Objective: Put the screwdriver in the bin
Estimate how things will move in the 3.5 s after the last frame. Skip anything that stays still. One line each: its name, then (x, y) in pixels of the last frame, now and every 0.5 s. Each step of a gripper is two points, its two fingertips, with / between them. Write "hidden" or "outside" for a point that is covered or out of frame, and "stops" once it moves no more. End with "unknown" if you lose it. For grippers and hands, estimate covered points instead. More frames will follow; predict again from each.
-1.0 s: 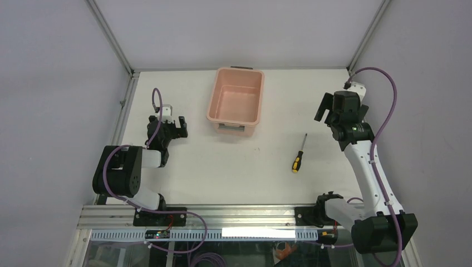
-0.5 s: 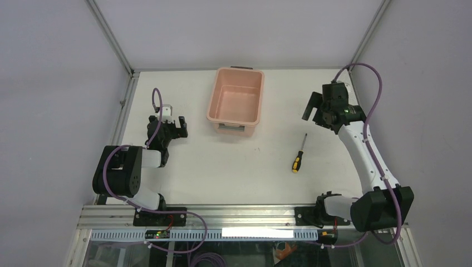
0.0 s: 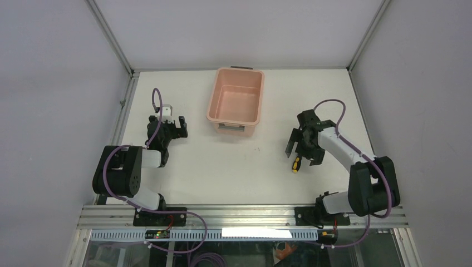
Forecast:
black and yellow screwdriver: (299, 154) (299, 154) (292, 112) (261, 83) (241, 99) (240, 108) stops
right gripper: (288, 156)/(312, 164) (294, 159)/(302, 162) (286, 119)/(295, 120) (258, 90)/(266, 91) (239, 104)/(247, 104) (237, 111)/(249, 110) (242, 87)/(275, 84) (301, 78)/(336, 78)

